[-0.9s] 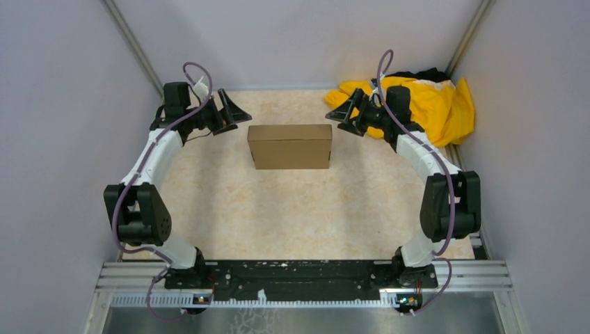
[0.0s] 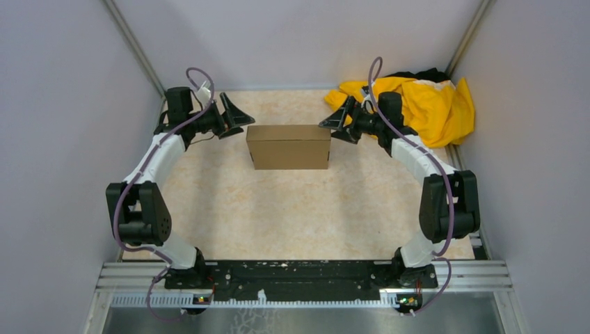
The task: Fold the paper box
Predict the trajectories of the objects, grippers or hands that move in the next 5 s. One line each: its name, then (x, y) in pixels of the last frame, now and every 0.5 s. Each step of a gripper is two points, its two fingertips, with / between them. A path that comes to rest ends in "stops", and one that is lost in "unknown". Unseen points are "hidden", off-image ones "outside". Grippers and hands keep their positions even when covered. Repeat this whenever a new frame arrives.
brown cardboard box: (289, 147) (288, 147) (288, 143) (289, 135) (290, 132) (298, 149) (295, 170) (296, 180) stops
robot's left gripper: (243, 129)/(253, 120) (245, 130)/(255, 121) (246, 135)/(256, 126) (248, 126)/(258, 117) (251, 117)/(261, 109) (257, 145)/(271, 142) (255, 180)/(269, 177) (252, 190)/(268, 186) (250, 194)/(265, 191) (248, 196)/(263, 195) (243, 199)/(259, 196)
robot's right gripper: (319, 125)/(330, 134) (318, 125)/(330, 134) (317, 125)/(329, 134) (318, 116)/(330, 125) (317, 113)/(330, 122) (322, 133)/(337, 140) (319, 178)/(335, 183) (323, 180)/(342, 184) (329, 184)/(349, 186) (324, 171)/(345, 173) (326, 183)/(349, 181)

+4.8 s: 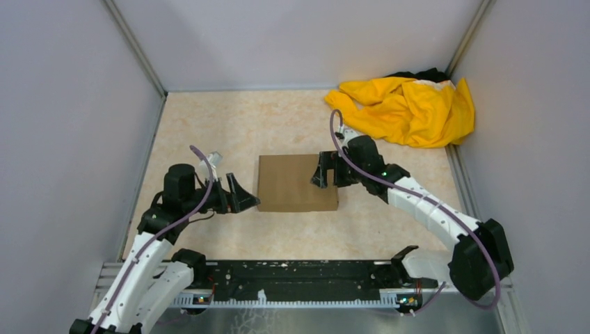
brown cardboard box: (297, 183) (297, 183) (297, 181) (297, 170) (299, 165) (305, 172) (310, 176) stops
robot's left gripper: (244, 201)/(259, 200) (240, 192)/(256, 187) (249, 197)/(255, 194) (251, 176)/(258, 173) (240, 175)/(260, 168) (257, 178)/(275, 175) (246, 127)/(269, 126) (203, 159)/(228, 154) (201, 165)/(226, 164) (199, 160)/(223, 160) (203, 159)/(226, 160)
robot's right gripper: (313, 179)/(334, 176) (348, 190)/(360, 189) (344, 189)/(349, 189) (333, 176)/(338, 176) (342, 179)/(367, 178) (323, 190)/(345, 180) (320, 134)/(346, 126) (382, 162)/(410, 165) (387, 173)/(414, 178) (387, 167)/(414, 172) (380, 163)/(407, 165)

